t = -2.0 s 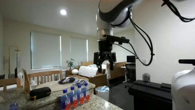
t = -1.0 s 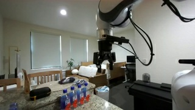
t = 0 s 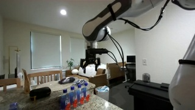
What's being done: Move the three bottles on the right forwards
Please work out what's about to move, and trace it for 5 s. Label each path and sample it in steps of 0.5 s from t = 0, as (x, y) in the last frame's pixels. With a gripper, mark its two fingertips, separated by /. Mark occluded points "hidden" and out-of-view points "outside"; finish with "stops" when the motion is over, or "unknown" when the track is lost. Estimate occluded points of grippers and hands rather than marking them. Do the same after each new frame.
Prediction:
Fiji water bottle: (73, 98) (73, 98) (73, 98) (73, 98) (73, 98) (73, 98) (73, 98) (73, 98) (73, 98) (75, 95) (79, 97)
gripper: (96, 71)/(85, 73) (93, 71)/(83, 73) (87, 73)/(78, 75) (86, 76)/(77, 78) (81, 82)/(71, 84) (78, 84)/(69, 86) (76, 87)/(69, 89) (76, 88)/(71, 90) (75, 89)/(71, 89) (75, 85)/(72, 86) (82, 86)/(78, 87)

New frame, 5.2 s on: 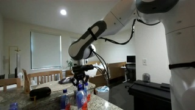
Fiji water bottle: (82, 99) (79, 101) (77, 103) (75, 104) (76, 104) (76, 104) stops
gripper: (83, 89)/(79, 90) (78, 95)/(74, 96) (78, 96)/(73, 97) (77, 98)/(72, 100) (78, 100)/(73, 101) (79, 99)/(74, 101) (79, 99)/(74, 101) (79, 100)/(74, 102) (79, 100)/(74, 102) (82, 99)/(71, 102) (83, 90)/(71, 93)

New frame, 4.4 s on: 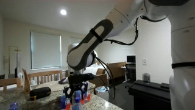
Fiji water bottle: (80, 96) (80, 96) (80, 96) (80, 96) (80, 96) (80, 96) (80, 96) (80, 96) (80, 95) (80, 92) (85, 91)
gripper: (82, 99)/(72, 102) (83, 94)/(70, 98) (87, 72)/(77, 74) (87, 72)/(78, 73) (86, 79)/(77, 81) (85, 83)/(77, 85) (85, 84)/(77, 86) (82, 85)/(78, 86) (81, 85)/(78, 86) (81, 81)/(78, 82) (87, 79)/(84, 80)

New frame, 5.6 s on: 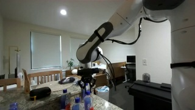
gripper: (90, 92)/(86, 93) (90, 95)/(85, 96) (88, 95)/(84, 96) stops

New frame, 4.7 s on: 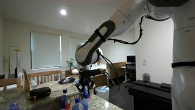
gripper: (88, 95)/(84, 97) (88, 96)/(84, 97) (88, 96)/(84, 97) (90, 96)/(83, 98) (93, 93)/(81, 98) (97, 68)/(87, 71) (98, 68)/(90, 70) (97, 72)/(91, 75) (95, 77)/(88, 80) (92, 82)/(85, 86) (88, 85)/(83, 87)

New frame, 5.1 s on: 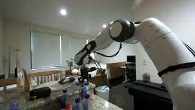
Fiji water bottle: (87, 93) (87, 93) (87, 93) (88, 94) (90, 99) (92, 101) (96, 101) (91, 99) (86, 96) (89, 97) (90, 100)
gripper: (88, 85)/(83, 87) (88, 85)/(85, 86) (88, 85)/(85, 86) (88, 85)/(85, 87) (91, 90)/(87, 91) (94, 93)/(90, 94) (96, 93)/(92, 94) (93, 90)/(89, 91) (87, 86)/(83, 88) (89, 87)/(85, 89) (93, 92)/(89, 93)

